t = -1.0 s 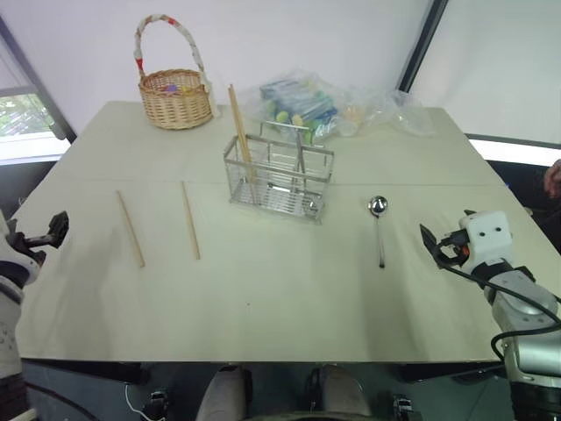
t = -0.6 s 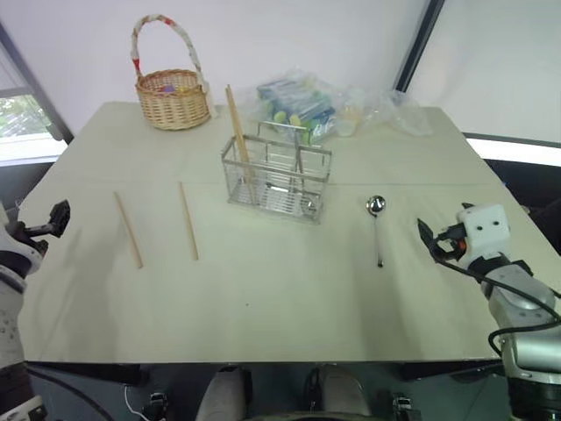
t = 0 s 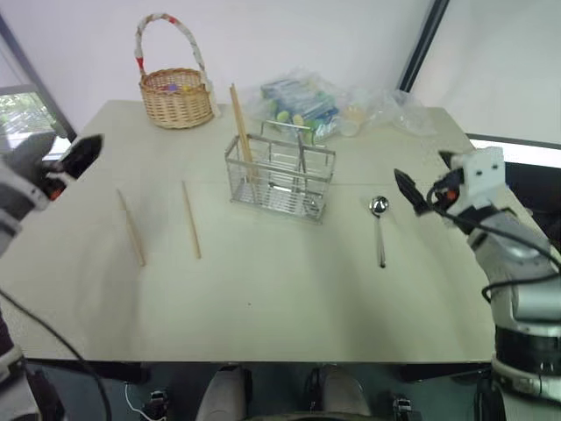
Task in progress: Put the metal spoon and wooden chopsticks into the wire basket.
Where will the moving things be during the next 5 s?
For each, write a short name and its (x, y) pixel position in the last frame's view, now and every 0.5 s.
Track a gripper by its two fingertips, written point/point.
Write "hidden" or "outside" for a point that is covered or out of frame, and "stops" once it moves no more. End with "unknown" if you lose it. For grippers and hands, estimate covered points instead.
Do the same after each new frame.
metal spoon: (378, 227) (378, 227) (377, 227) (377, 227) (383, 131) (312, 108) (297, 148) (297, 172) (303, 174) (310, 174) (310, 174)
wooden chopstick: (130, 229) (126, 232) (126, 232) (126, 232) (124, 232) (124, 232) (124, 232) (125, 232) (131, 229) (141, 224) (146, 218)
left gripper: (102, 135)/(56, 132) (221, 188)/(204, 147) (231, 194)/(216, 151) (240, 195)/(227, 149) (242, 184)/(226, 143) (241, 172)/(222, 131) (219, 140)/(192, 108) (171, 113)/(134, 100) (131, 177)/(91, 174) (152, 197)/(117, 196) (142, 194)/(130, 194)
right gripper: (394, 168)/(439, 151) (372, 189)/(410, 181) (369, 207)/(400, 202) (373, 223)/(382, 221) (379, 129)/(386, 126) (307, 100)/(314, 100) (305, 104)/(320, 104) (328, 97)/(353, 88) (317, 206)/(325, 168) (317, 229)/(327, 193) (320, 230)/(332, 196)

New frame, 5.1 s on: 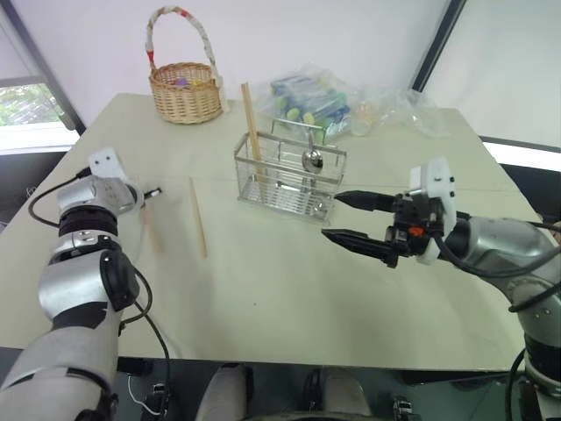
wooden chopstick: (147, 217) (163, 63) (239, 65) (258, 95) (252, 133) (256, 134) (254, 134) (257, 134) stops
wooden chopstick: (198, 218) (198, 218) (198, 218) hidden hidden (198, 218) (198, 218) (193, 200) (198, 158) (246, 62) (264, 88)
left gripper: (140, 193)/(133, 194) (128, 8)/(121, 3) (232, 22)/(226, 21) (265, 58)/(253, 58) (262, 63)/(223, 66) (185, 130)/(143, 128) (215, 191)/(178, 191) (197, 179)/(177, 179) (190, 134)/(184, 133) (238, 7)/(232, 5) (270, 33)/(257, 32)
right gripper: (321, 231)/(333, 196) (323, 225)/(340, 193) (333, 215)/(354, 187) (340, 205)/(363, 180) (339, 199)/(362, 174) (323, 204)/(345, 176) (317, 210)/(338, 182) (321, 207)/(344, 180) (325, 205)/(348, 178) (331, 198)/(354, 172) (341, 191)/(367, 168)

